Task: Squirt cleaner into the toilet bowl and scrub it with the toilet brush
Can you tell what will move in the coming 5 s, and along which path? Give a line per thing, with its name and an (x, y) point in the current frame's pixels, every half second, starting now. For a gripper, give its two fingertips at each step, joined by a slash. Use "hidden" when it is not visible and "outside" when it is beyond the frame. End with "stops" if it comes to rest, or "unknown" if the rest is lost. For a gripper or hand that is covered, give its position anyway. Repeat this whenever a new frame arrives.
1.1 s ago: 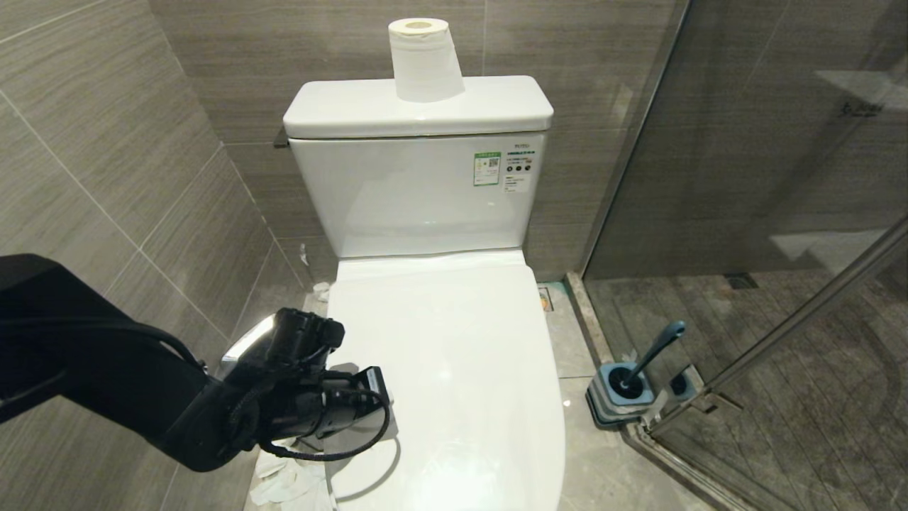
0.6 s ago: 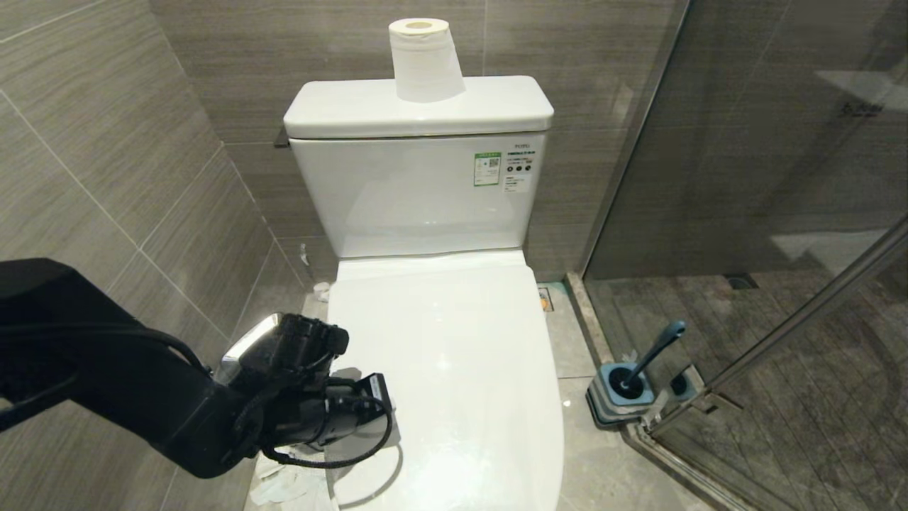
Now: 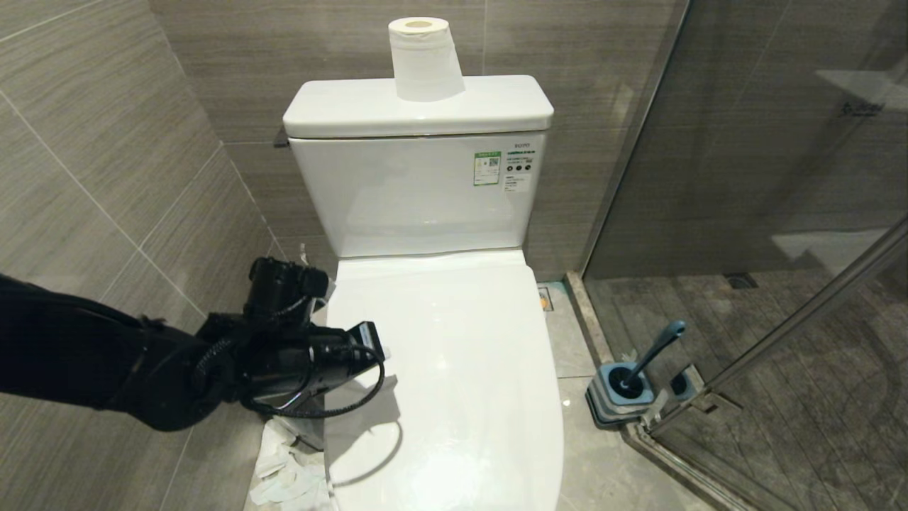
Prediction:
robot's left gripper: (384, 353)/(386, 352) (299, 311)/(301, 310) (222, 266)/(224, 266) (4, 117)/(6, 117) outside outside outside outside outside outside outside

